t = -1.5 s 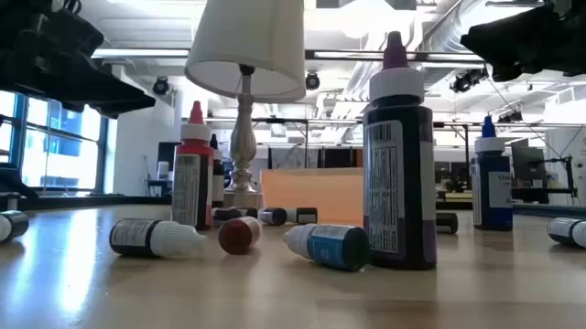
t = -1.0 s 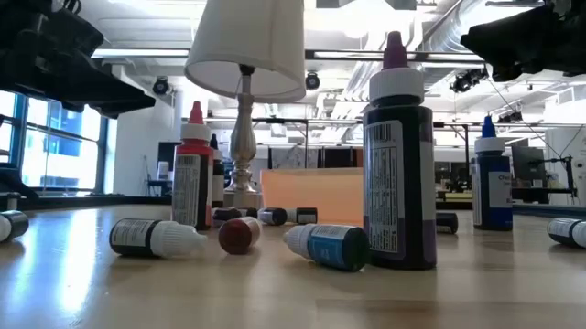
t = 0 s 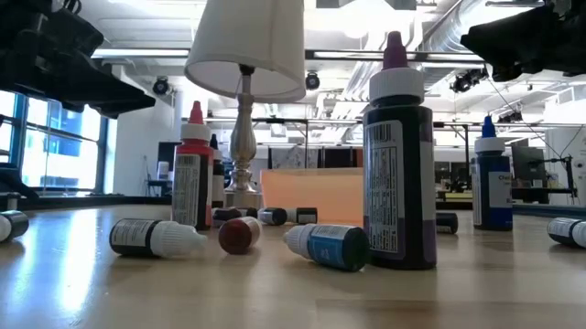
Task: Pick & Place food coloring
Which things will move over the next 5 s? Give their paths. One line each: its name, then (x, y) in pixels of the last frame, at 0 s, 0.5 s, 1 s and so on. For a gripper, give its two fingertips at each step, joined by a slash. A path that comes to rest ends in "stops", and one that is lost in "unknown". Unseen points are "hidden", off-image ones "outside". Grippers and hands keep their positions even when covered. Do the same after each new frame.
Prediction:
robot's left gripper: (154, 102)/(143, 95) (154, 102)/(143, 95) (154, 102)/(143, 95) (154, 102)/(143, 95) (154, 102)/(143, 95) (154, 102)/(143, 95) (154, 102)/(143, 95) (154, 100)/(144, 93) (149, 97)/(134, 89) (155, 36)/(142, 22) (157, 28)/(148, 11)
robot's right gripper: (469, 32)/(462, 38) (469, 32)/(462, 37) (469, 32)/(462, 38) (469, 32)/(462, 37) (469, 32)/(462, 38) (469, 32)/(462, 38) (469, 32)/(462, 38) (470, 28)/(462, 37) (474, 22)/(465, 30) (480, 55)/(464, 64) (478, 111)/(462, 116)

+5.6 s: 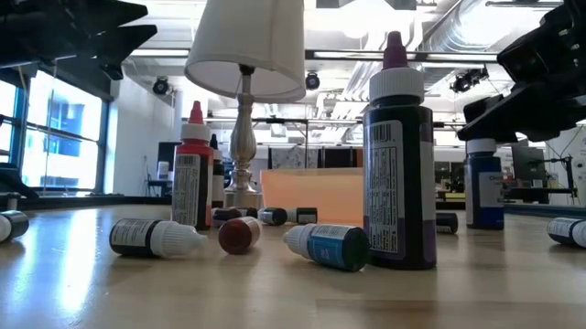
blue-capped food coloring bottle: (483, 179) (426, 79) hidden hidden hidden hidden hidden hidden hidden hidden hidden
purple-capped food coloring bottle: (399, 161) (399, 161) (399, 161) (399, 161) (399, 161) (399, 161) (399, 161) (399, 161) (398, 161) (387, 160) (360, 118)
small teal-labeled dropper bottle: (328, 246) (328, 246) (328, 246) (328, 246) (328, 246) (328, 246) (328, 246) (328, 246) (328, 246) (318, 245) (303, 245)
robot's right gripper: (464, 141)/(459, 141) (426, 46)/(427, 48) (379, 97)/(380, 99) (367, 139)/(369, 139) (366, 142)/(370, 142) (364, 56)/(359, 67) (364, 5)/(346, 20) outside/(346, 11) (405, 28)/(369, 50) (387, 60)/(364, 72) (355, 55)/(339, 65)

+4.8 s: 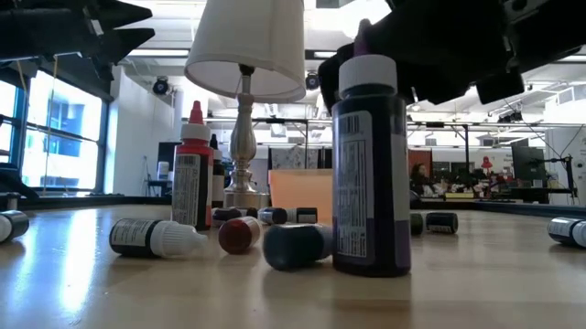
purple-capped food coloring bottle: (370, 159) (344, 58) (368, 110) (383, 147) (384, 163) (387, 174) (389, 180) (392, 182) (395, 183) stops
small teal-labeled dropper bottle: (303, 245) (302, 244) (294, 242) stops
orange plastic container: (334, 195) (334, 195) (335, 195) (337, 195) (343, 195) (350, 195) (353, 195) (359, 195) (366, 195) stops
robot's right gripper: (368, 62)/(350, 72) outside (371, 87)/(371, 88) (376, 77)/(376, 79) (378, 124)/(379, 124) (380, 136)/(381, 137) (383, 146)/(385, 146) (384, 148)/(385, 148) (386, 148)/(388, 147) (392, 153)/(396, 152) (379, 123)/(384, 124)

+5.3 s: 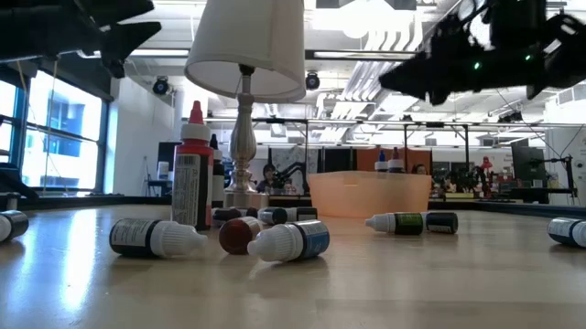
black-capped food coloring bottle: (213, 178) (213, 178) (213, 178) (214, 178) (215, 178) (216, 178) (216, 178) (267, 112) (346, 99) (405, 133) (412, 149)
robot's left gripper: (163, 23)/(156, 4) (218, 81)/(223, 75) (212, 125)/(222, 122) (210, 143)/(221, 140) (211, 146)/(223, 144) (210, 145)/(222, 143) (219, 147)/(227, 147) (259, 101)/(261, 99) (351, 61)/(354, 59) (413, 104)/(417, 102) (413, 120)/(417, 119)
robot's right gripper: (378, 77)/(380, 81) (389, 40)/(388, 48) (388, 50)/(387, 57) (388, 51)/(387, 58) (388, 53)/(387, 59) (388, 53)/(387, 59) (388, 53)/(387, 59) (396, 40)/(396, 48) (435, 82)/(440, 82) (449, 88)/(456, 85) (439, 82)/(443, 82)

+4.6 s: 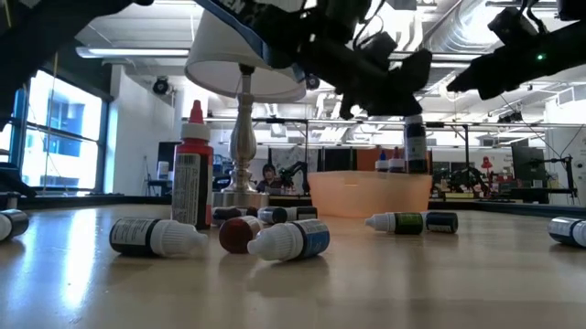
blue-capped food coloring bottle: (384, 185) (376, 186) (371, 197) (367, 206) (367, 206) (367, 206) (365, 206) (362, 206) (358, 206) (356, 206) (361, 205)
black-capped food coloring bottle: (415, 140) (411, 152) (410, 163) (408, 175) (407, 184) (407, 184) (407, 184) (404, 183) (402, 183) (400, 183) (406, 182)
robot's left gripper: (417, 109)/(420, 108) (411, 120)/(415, 119) (409, 135)/(413, 134) (415, 139)/(419, 139) (404, 136)/(416, 135) (357, 127)/(365, 126) (344, 183)/(353, 185) (329, 188)/(336, 190) (330, 192)/(336, 195) (330, 198)/(336, 202) (342, 201)/(347, 204)
robot's right gripper: (448, 88)/(455, 85) (439, 82)/(443, 82) (439, 82)/(443, 82) (439, 82)/(443, 82) (439, 82)/(443, 82) (439, 83)/(443, 83) (439, 83)/(443, 83) (437, 86)/(441, 85) stops

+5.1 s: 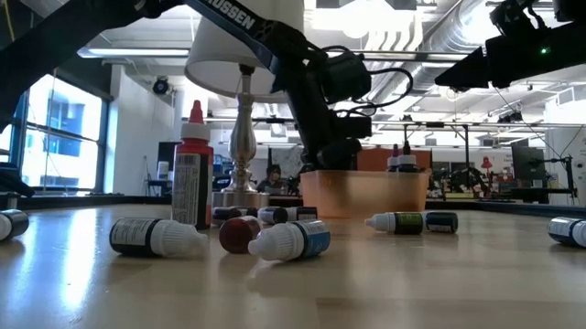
blue-capped food coloring bottle: (363, 205) (364, 202) (356, 161) (366, 114) (374, 103) (374, 104) (379, 98) (392, 90) (394, 94) (399, 83) (405, 63)
robot's left gripper: (341, 201)/(346, 203) (346, 212)/(350, 214) (333, 168)/(336, 169) (352, 103)/(356, 90) (355, 107)/(360, 95) (359, 99)/(366, 84) (370, 91)/(378, 76) (379, 89)/(388, 70) (390, 83)/(398, 63) (353, 34)/(357, 21) (377, 14)/(379, 10)
robot's right gripper: (435, 82)/(438, 82) (435, 82)/(438, 82) (435, 79)/(436, 80) (417, 84)/(411, 83) (389, 112)/(385, 104) (385, 104)/(382, 94) (387, 120)/(381, 103) (389, 121)/(382, 108) (394, 134)/(387, 122) (386, 111)/(382, 104) (388, 75)/(381, 75)

